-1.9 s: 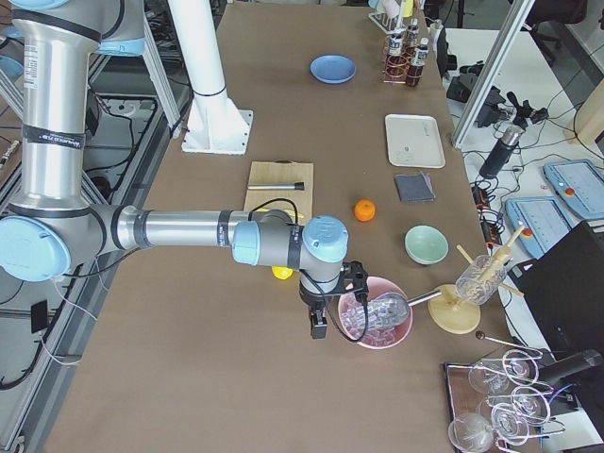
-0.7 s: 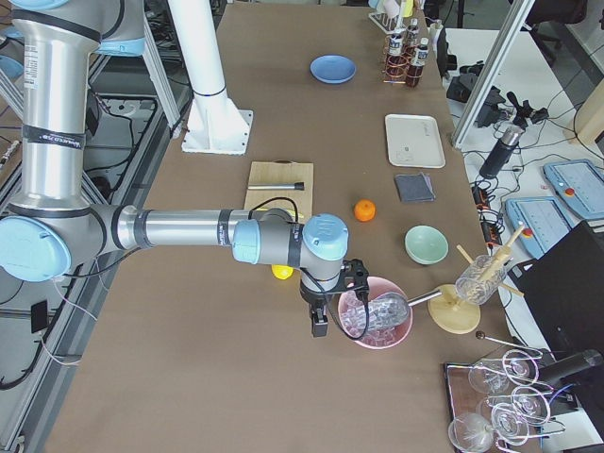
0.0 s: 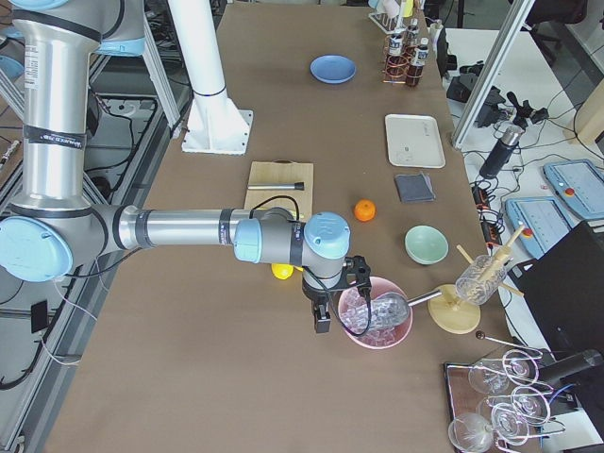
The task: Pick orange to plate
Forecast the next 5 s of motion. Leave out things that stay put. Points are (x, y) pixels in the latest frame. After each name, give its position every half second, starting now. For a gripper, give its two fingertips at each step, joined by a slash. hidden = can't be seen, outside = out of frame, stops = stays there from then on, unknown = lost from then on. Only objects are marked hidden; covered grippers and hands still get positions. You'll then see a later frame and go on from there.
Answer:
blue plate: (333, 69) (333, 69) (333, 69) (333, 69) (333, 69) (333, 69) (334, 70) (336, 75) (338, 98) (339, 122) (340, 132)
robot's left gripper: outside outside (348, 2)/(343, 8) (338, 29)/(338, 35) (337, 46)/(338, 52) (340, 54)/(340, 59) (337, 63)/(336, 65) (340, 64)/(340, 64) (343, 88)/(343, 89) (337, 115)/(337, 116) (337, 117)/(337, 117)
robot's right gripper: (315, 290)/(320, 323) (324, 281)/(332, 313) (337, 251)/(341, 280) (341, 229)/(342, 255) (341, 225)/(342, 250) stops

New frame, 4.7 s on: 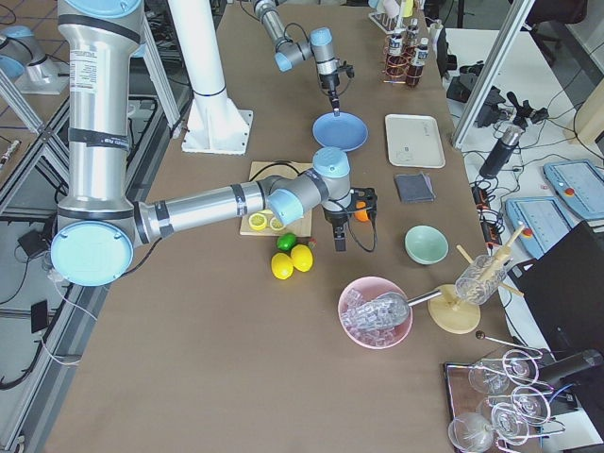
orange: (364, 210) (364, 210) (364, 210) (364, 210) (364, 210) (364, 210) (364, 210) (365, 210) (365, 201) (362, 167) (352, 143)
robot's left gripper: (337, 117)/(337, 117) (338, 114)/(338, 117) (350, 80)/(351, 86) (357, 28)/(356, 33) (348, 10)/(346, 15) (343, 10)/(342, 15) stops
robot's right gripper: (341, 225)/(342, 250) (341, 224)/(342, 249) (351, 204)/(353, 228) (359, 178)/(359, 199) (363, 184)/(364, 204) (363, 195)/(365, 214) (362, 201)/(364, 220) (360, 205)/(363, 223) (364, 202)/(366, 217) (365, 168)/(365, 182) (354, 134)/(350, 146)

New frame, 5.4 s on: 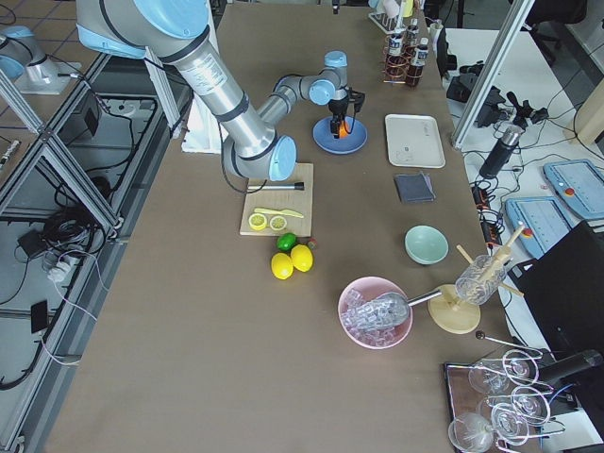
robot's left gripper: (337, 11)/(335, 16) (335, 11)/(333, 16) (333, 12)/(332, 16) (327, 8)/(325, 13) outside outside stops
robot's right gripper: (342, 128)/(337, 139) (341, 125)/(336, 138) (352, 112)/(348, 126) (367, 131)/(366, 147) (372, 174)/(376, 194) (353, 248)/(361, 275) (321, 292)/(324, 325) (315, 298)/(316, 332) stops

